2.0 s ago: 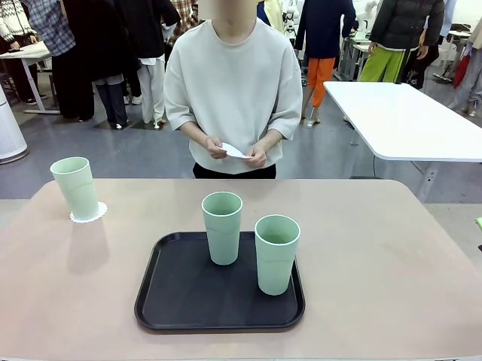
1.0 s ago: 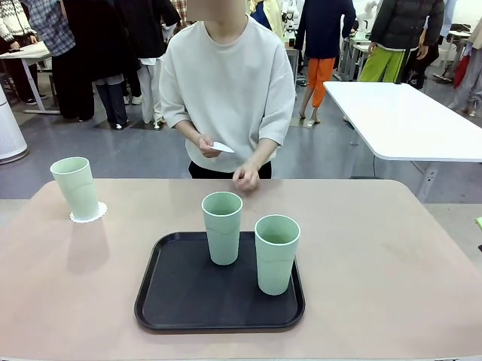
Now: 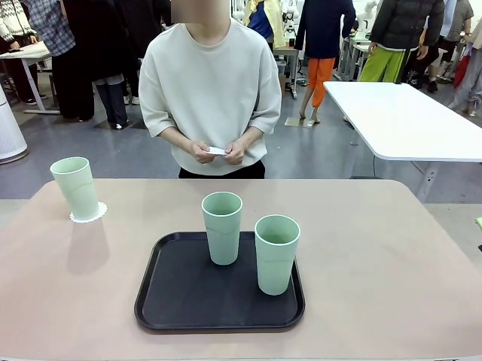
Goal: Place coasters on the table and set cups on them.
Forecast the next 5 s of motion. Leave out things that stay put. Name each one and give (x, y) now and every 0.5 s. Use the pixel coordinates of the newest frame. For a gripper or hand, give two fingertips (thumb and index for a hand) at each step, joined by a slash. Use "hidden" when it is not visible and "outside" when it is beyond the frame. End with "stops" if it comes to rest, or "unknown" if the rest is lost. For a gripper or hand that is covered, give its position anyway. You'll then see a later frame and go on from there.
white scalloped paper coaster: (216, 151) (217, 150) (227, 149) (234, 148) (229, 145) (227, 143) (227, 142) (227, 143) stops
hand on the left: (209, 150)/(215, 156) (209, 150)/(216, 155) (221, 147)/(227, 153) (228, 146)/(235, 152) (223, 143)/(229, 149) (220, 142)/(226, 148) (221, 141)/(227, 147) (221, 143)/(227, 149) stops
hand on the right: (227, 151)/(224, 157) (227, 150)/(224, 156) (235, 148)/(233, 153) (243, 148)/(240, 152) (238, 144)/(234, 150) (235, 142)/(231, 148) (235, 141)/(233, 147) (234, 143)/(233, 149) stops
robot's left gripper: outside outside outside outside outside (48, 167)/(50, 146) (68, 174)/(70, 154) (71, 172)/(74, 149) (130, 185)/(137, 159) (145, 198)/(162, 178) (143, 205)/(161, 186)

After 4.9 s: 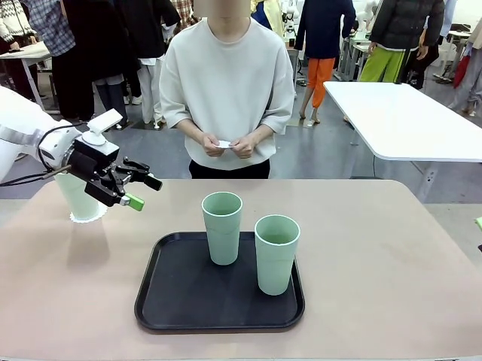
robot's left gripper: (144, 206)/(162, 187) (144, 203)/(161, 183) (157, 193)/(165, 170) (164, 223)/(172, 200) (186, 238)/(194, 213) (197, 237)/(202, 213) (197, 236)/(202, 212) (202, 231)/(207, 208) (206, 242)/(212, 219) (214, 248)/(221, 226) (221, 251)/(228, 228)

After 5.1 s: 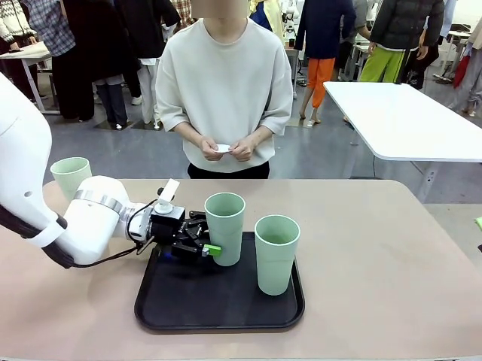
light green plastic cup: (225, 228) (227, 229) (230, 229) (229, 223) (224, 189) (220, 156) (220, 157) (226, 149) (229, 154) (228, 159) (229, 164)
robot's left gripper: (222, 251)/(229, 228) (226, 253)/(234, 230) (237, 246)/(239, 237) (232, 250)/(238, 230) (226, 209)/(232, 192) (224, 175)/(228, 161) (224, 177)/(227, 162) (230, 166)/(232, 153) (233, 169)/(236, 157) (232, 175)/(235, 162) (232, 179)/(235, 166)

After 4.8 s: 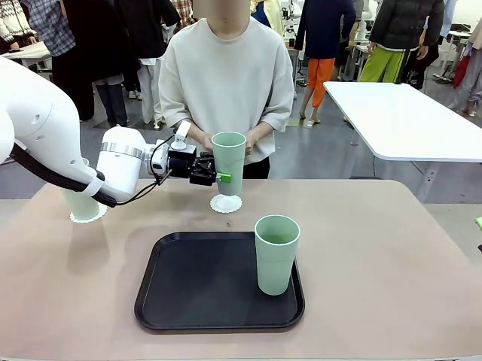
light green plastic cup: (229, 163) (228, 165) (227, 168) (227, 171) (227, 174) stops
robot's left gripper: (232, 178)/(236, 165) (231, 180)/(235, 167) (229, 183)/(232, 170) (230, 185)/(233, 172) (231, 188)/(234, 175) (231, 190)/(234, 177) (230, 190)/(233, 178) (230, 190)/(233, 178) (230, 191)/(233, 179) (228, 193)/(231, 180) (223, 194)/(226, 180)

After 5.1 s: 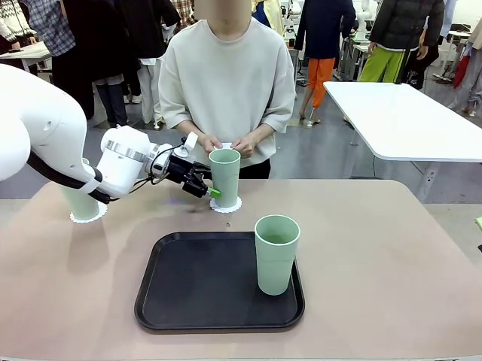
robot's left gripper: (221, 195)/(224, 180) (208, 197)/(211, 182) (174, 189)/(180, 170) (127, 192)/(138, 168) (113, 198)/(124, 173) (115, 196)/(124, 173) (84, 182)/(66, 171) (78, 184)/(53, 176) (71, 171)/(53, 179) outside outside

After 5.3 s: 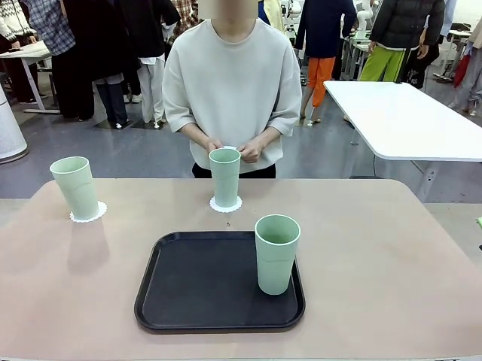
white scalloped paper coaster: (230, 150) (312, 171) (355, 200) (367, 210) stops
hand on the left: (223, 148)/(227, 155) (224, 147)/(225, 154) (223, 148)/(221, 155) (221, 148)/(218, 155) (217, 149)/(217, 156) (213, 150)/(214, 156) (214, 151)/(215, 157) (212, 164)/(211, 173) (197, 177)/(195, 186) (191, 181)/(189, 189) (193, 180)/(191, 189)
hand on the right: (238, 150)/(237, 155) (323, 171)/(328, 173) (350, 182)/(359, 181) (321, 173)/(328, 173) (235, 153)/(235, 160) (227, 147)/(228, 154) (229, 148)/(230, 156) (238, 165)/(240, 174) (265, 177)/(268, 186) (277, 180)/(280, 189) (277, 180)/(279, 189)
robot's right gripper: outside outside outside outside/(480, 226) (429, 214)/(437, 228) (392, 221)/(403, 247) (391, 221)/(403, 248) (372, 179)/(377, 209) (347, 227)/(363, 252) (353, 237)/(372, 262) (348, 226)/(368, 251)

